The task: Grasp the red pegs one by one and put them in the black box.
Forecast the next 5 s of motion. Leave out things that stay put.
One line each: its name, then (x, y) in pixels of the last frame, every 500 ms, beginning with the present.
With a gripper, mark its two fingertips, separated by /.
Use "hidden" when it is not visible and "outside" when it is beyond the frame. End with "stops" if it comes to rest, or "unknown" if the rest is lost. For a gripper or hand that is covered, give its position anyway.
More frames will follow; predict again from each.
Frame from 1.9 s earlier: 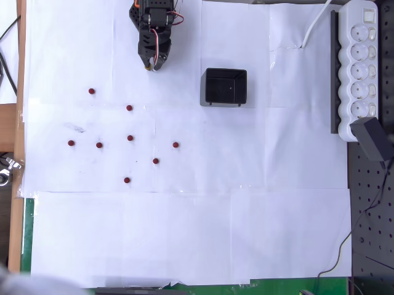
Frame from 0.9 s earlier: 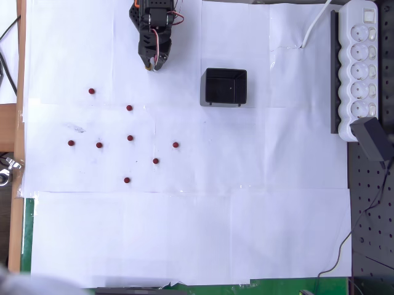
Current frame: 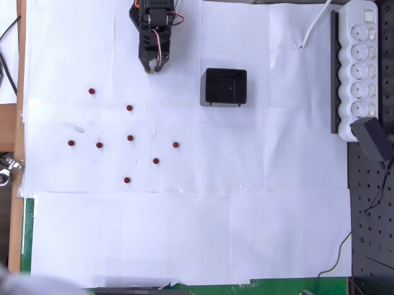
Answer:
red peg: (129, 108) (129, 108) (129, 108) (129, 108) (129, 108) (129, 108) (129, 108) (129, 108) (141, 106) (175, 101) (208, 95)
black robot gripper: (148, 72)/(155, 73) (129, 83)/(139, 85) (124, 92)/(137, 96) (126, 98)/(140, 103) (126, 101)/(140, 106) (125, 103)/(139, 108) (124, 105)/(137, 110) (124, 107)/(134, 111) (137, 105)/(145, 108) (170, 100)/(179, 101) (203, 94)/(213, 95)

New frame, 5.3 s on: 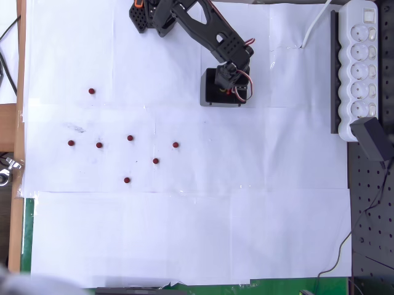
red peg: (228, 92) hidden (220, 80) (220, 80) (220, 80) (220, 80) (220, 80) (220, 80) (220, 80) (220, 80) hidden
red peg: (92, 91) (92, 91) (92, 91) (92, 91) (92, 91) (92, 91) (92, 91) (90, 91) (89, 92) (127, 89) (190, 89)
black robot gripper: (223, 90)/(233, 92) (220, 93)/(238, 95) (130, 85)/(147, 91) (100, 82)/(112, 91) (94, 83)/(106, 94) (90, 85)/(101, 96) (89, 86)/(98, 96) (88, 87)/(94, 93) (86, 88)/(93, 94) (124, 86)/(132, 90) (185, 88)/(195, 89)

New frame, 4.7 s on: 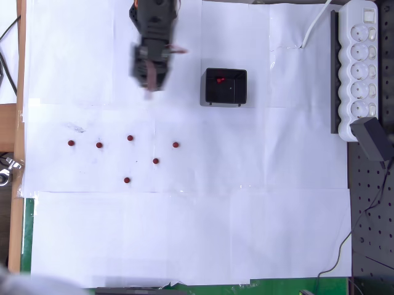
red peg: (147, 87) (219, 91) (222, 92) (223, 88) stops
red peg: (175, 145) (175, 145) (175, 145) (175, 145) (175, 145) (175, 145) (175, 145) (175, 145) (175, 145) (175, 145) (191, 124)
black robot gripper: (142, 85)/(151, 87) (214, 90)/(223, 91) (219, 91)/(227, 92) (185, 97)/(199, 98) (159, 105)/(177, 106) (163, 119)/(181, 118) (166, 131)/(184, 129) (169, 142)/(187, 139) (170, 146)/(188, 144) (171, 146)/(181, 145) (187, 125)/(196, 124)

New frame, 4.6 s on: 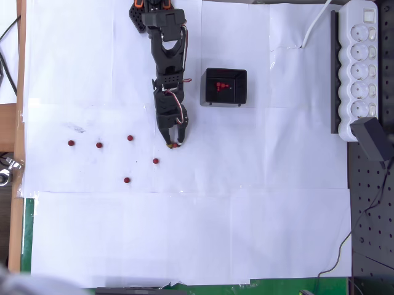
red peg: (175, 145) (196, 119) (216, 93) (225, 90) stops
black robot gripper: (171, 146)/(179, 145) (191, 119)/(200, 119) (211, 92)/(221, 93) (220, 88)/(230, 89) (219, 90)/(236, 92) (172, 111)/(191, 112) (143, 114)/(160, 117) (136, 124)/(152, 127) (128, 132)/(143, 137) (125, 136)/(140, 141) (125, 137)/(134, 140)

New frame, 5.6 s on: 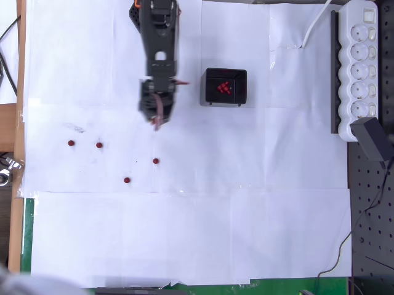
red peg: (220, 89) (220, 89) (219, 89) (211, 90) hidden hidden (211, 90) stops
red peg: (225, 85) (225, 85) hidden (216, 88) hidden hidden (216, 88) stops
red peg: (227, 90) (227, 90) (226, 91) (216, 95) hidden hidden (216, 95) stops
red peg: (154, 122) (219, 82) (224, 88) (220, 92) hidden hidden (220, 92) stops
red peg: (156, 161) (156, 161) (156, 161) (156, 161) (156, 161) (156, 161) (156, 161) (156, 161) (156, 161) (155, 161) (163, 152)
black robot gripper: (150, 120)/(159, 122) (214, 81)/(224, 83) (220, 87)/(230, 89) (215, 92)/(230, 95) (193, 112)/(211, 114) (167, 127)/(183, 129) (150, 141)/(165, 143) (150, 153)/(165, 155) (151, 159)/(165, 161) (150, 161)/(163, 162) (158, 152)/(168, 153)

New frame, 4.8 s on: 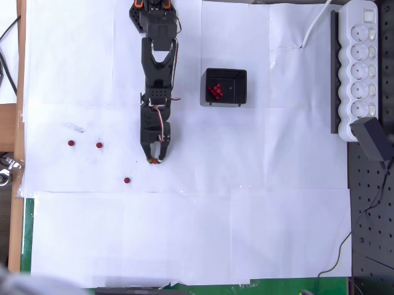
red peg: (155, 161) (180, 134) (205, 108) (220, 91) stops
red peg: (99, 145) (99, 145) (99, 145) (99, 145) (99, 145) (99, 145) (99, 145) (99, 145) (98, 145) (97, 144) (106, 133)
black robot gripper: (150, 161)/(159, 162) (175, 134)/(185, 134) (200, 106)/(210, 107) (199, 93)/(210, 95) (161, 102)/(173, 106) (122, 111)/(136, 117) (104, 124)/(117, 130) (95, 137)/(108, 145) (94, 140)/(104, 146) (92, 143)/(100, 147) (102, 131)/(110, 136)

